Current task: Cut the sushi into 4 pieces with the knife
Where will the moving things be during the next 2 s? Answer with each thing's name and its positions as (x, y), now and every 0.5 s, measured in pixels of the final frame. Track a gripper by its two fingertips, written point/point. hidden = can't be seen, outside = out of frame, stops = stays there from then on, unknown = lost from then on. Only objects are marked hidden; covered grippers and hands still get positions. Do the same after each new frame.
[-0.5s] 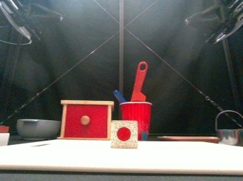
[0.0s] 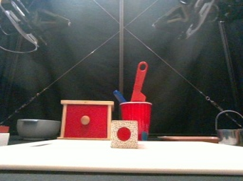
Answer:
robot's left gripper: (62, 29)/(62, 29) (61, 36)/(61, 35) (60, 41)/(60, 41) (60, 41)/(60, 41) (59, 43)/(59, 42)
robot's right gripper: (156, 28)/(156, 28) (141, 43)/(137, 53) (136, 67)/(132, 71) (135, 78)/(131, 79) (135, 80)/(133, 80)

